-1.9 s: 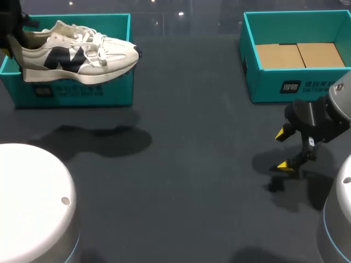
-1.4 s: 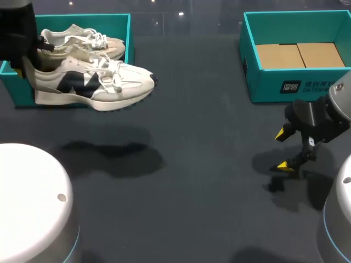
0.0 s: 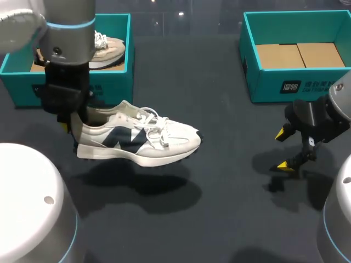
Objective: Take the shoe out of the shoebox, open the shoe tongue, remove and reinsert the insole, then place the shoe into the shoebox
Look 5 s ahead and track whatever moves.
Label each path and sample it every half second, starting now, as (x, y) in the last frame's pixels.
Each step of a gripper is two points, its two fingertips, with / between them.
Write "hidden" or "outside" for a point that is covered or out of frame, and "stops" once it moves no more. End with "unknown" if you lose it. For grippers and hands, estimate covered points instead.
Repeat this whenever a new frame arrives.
white sneaker with dark logo: (136, 136) (163, 156) (177, 163) (190, 169) (193, 170) (196, 172) stops
dark insole with white logo: hidden (161, 157) (175, 164) (188, 169) (191, 170) (194, 172) stops
robot's left gripper: (77, 133)/(70, 131) (104, 151)/(98, 150) (120, 157)/(114, 156) (134, 164)/(128, 163) (144, 163)/(138, 163) (146, 164)/(141, 163) (150, 164)/(141, 163) (161, 161)/(131, 159) (141, 146)/(107, 154) (133, 143)/(102, 158) (121, 143)/(97, 165)

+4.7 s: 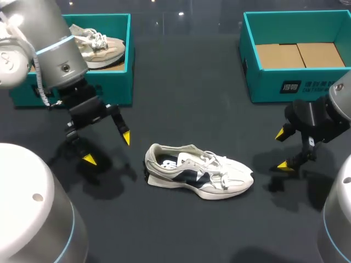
robot's left gripper: (126, 145)/(97, 163) (119, 145)/(98, 169) (118, 145)/(102, 169) (113, 148)/(103, 173) (118, 150)/(110, 175) (131, 149)/(124, 172) (135, 150)/(128, 173) (149, 152)/(142, 174) (155, 154)/(147, 176) (160, 156)/(152, 179) (165, 157)/(157, 181)

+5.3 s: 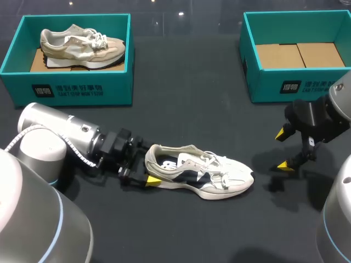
robot's left gripper: (168, 158)/(161, 182) (171, 159)/(164, 182) (173, 159)/(168, 181) stops
robot's right gripper: (280, 168)/(278, 142) (280, 168)/(278, 142) (280, 168)/(278, 142) (280, 168)/(278, 142) (280, 168)/(278, 142) (274, 169)/(273, 144) (239, 163)/(253, 142) (216, 166)/(239, 150) (189, 155)/(219, 145) (175, 150)/(208, 149) (169, 152)/(201, 149)

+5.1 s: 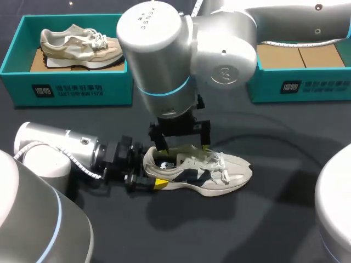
robot's right gripper: (168, 152)/(201, 148) (170, 158)/(200, 151) (170, 164)/(199, 156) (178, 172)/(205, 161) (184, 171)/(210, 159) (186, 165)/(212, 153) (195, 162)/(211, 154) (200, 158)/(208, 155) (206, 156)/(208, 156) (216, 156)/(217, 156) (228, 157)/(229, 157)

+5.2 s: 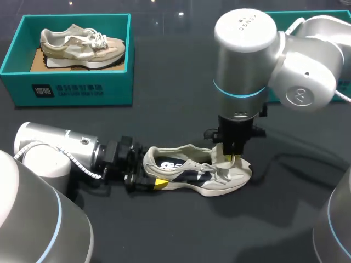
robot's right gripper: (230, 158)/(232, 158) (241, 162)/(242, 162) (239, 164)/(246, 163) (239, 165)/(255, 164) (242, 156)/(263, 153) (233, 138)/(251, 132) (213, 126)/(222, 120) (193, 128)/(193, 128) (187, 143)/(187, 143) (176, 150)/(176, 150) (169, 158)/(169, 158)

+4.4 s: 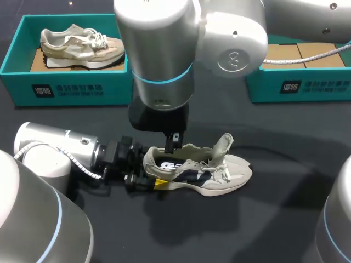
robot's right gripper: (177, 149)/(177, 149) (170, 158)/(170, 158) (171, 162)/(171, 161) (170, 162)/(170, 162) (179, 166)/(179, 166) (190, 164)/(190, 164) (194, 166)/(194, 159) (193, 173)/(194, 165) (194, 174)/(194, 172) (194, 174)/(194, 173) (198, 169)/(198, 168)

